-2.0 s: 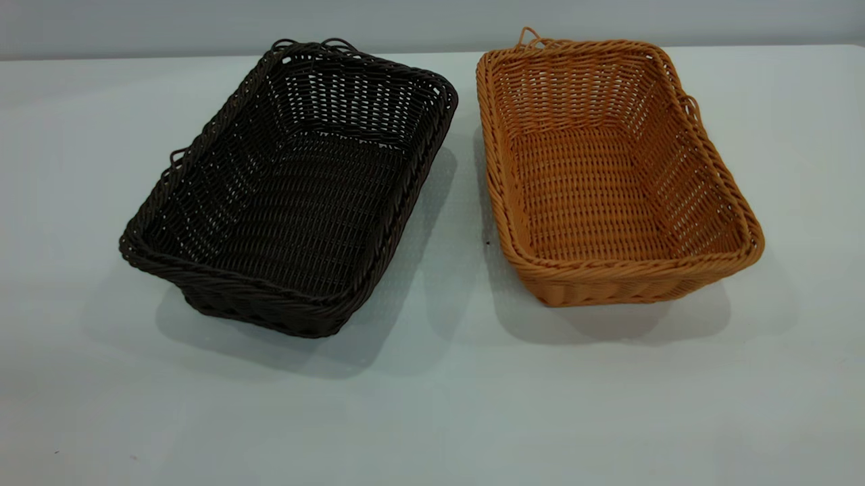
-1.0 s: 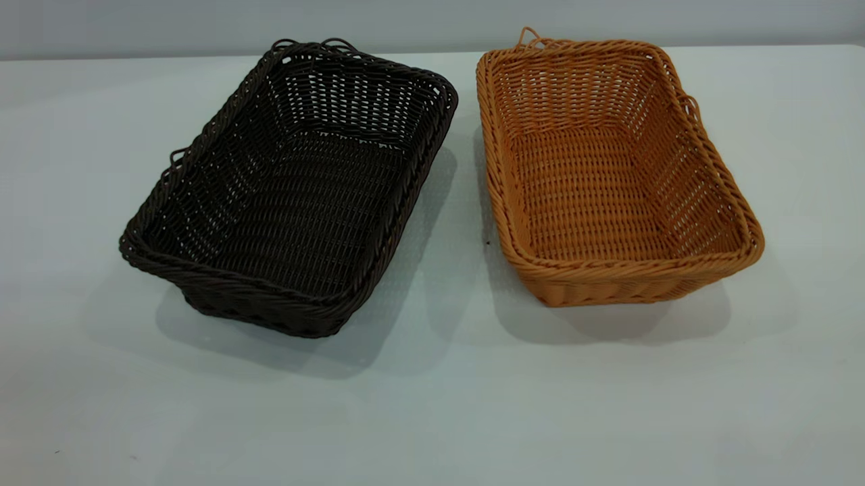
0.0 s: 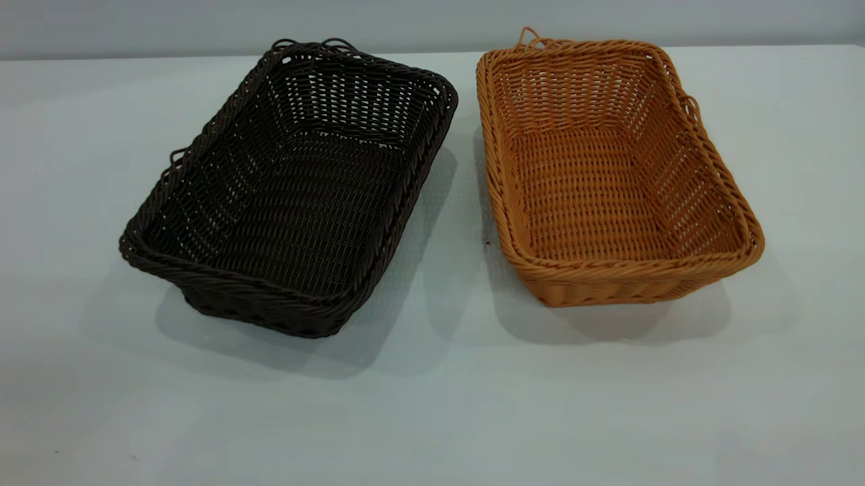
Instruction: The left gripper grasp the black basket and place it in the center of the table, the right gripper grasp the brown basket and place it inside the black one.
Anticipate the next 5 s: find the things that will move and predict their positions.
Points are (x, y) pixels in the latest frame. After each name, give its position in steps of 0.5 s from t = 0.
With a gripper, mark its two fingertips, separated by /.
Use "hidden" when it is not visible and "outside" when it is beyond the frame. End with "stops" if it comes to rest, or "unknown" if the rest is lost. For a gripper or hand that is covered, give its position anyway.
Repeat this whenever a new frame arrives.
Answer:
black wicker basket: (292, 189) (292, 189) (292, 189) (292, 189) (292, 189) (292, 189) (292, 189) (292, 189) (277, 188) (270, 198) (306, 211)
brown wicker basket: (610, 173) (610, 173) (610, 173) (610, 173) (610, 173) (610, 173) (610, 173) (610, 173) (596, 135) (587, 54) (606, 14)
robot's left gripper: outside outside outside outside outside outside/(52, 76) (152, 124)/(199, 123) (188, 174)/(226, 175) (201, 170)/(208, 170) (184, 163)/(189, 165) (303, 133)/(304, 140)
robot's right gripper: outside outside (781, 182)/(850, 239) (531, 200)/(576, 280) (548, 222)/(577, 287) (594, 242)/(615, 295) (600, 251)/(619, 302) (605, 254)/(622, 299) (624, 257)/(627, 263) (687, 107)/(691, 113) outside/(738, 4)

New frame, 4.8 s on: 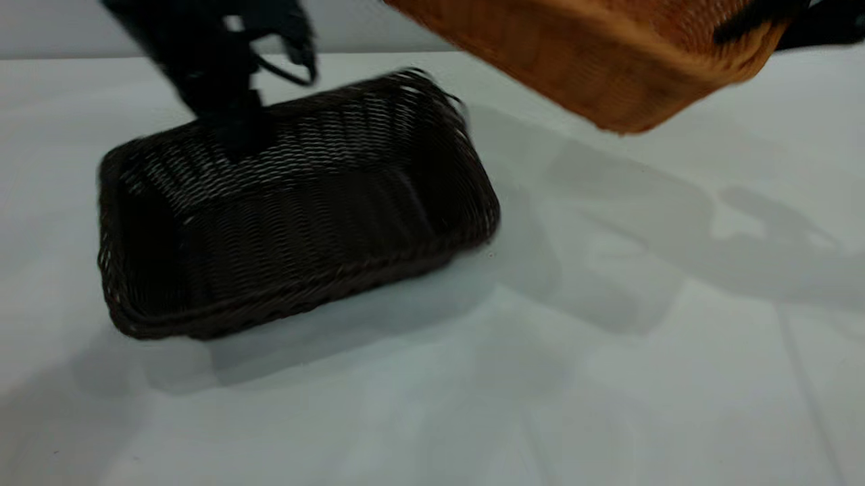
black wicker basket: (295, 209) (329, 215) (357, 220) stops
brown wicker basket: (595, 16) (632, 10) (678, 4) hidden (601, 8) (467, 65) (342, 128) (353, 180) (359, 184) stops
robot's left gripper: (257, 137)/(259, 143) (352, 139)/(352, 146) (370, 136)/(369, 151) (372, 98)/(372, 137) outside outside outside outside outside outside outside
robot's right gripper: (722, 44)/(726, 52) outside outside outside outside (557, 75)/(563, 80) (521, 153)/(527, 158) (527, 198)/(535, 203) (510, 182)/(550, 203) (531, 68)/(587, 90) outside

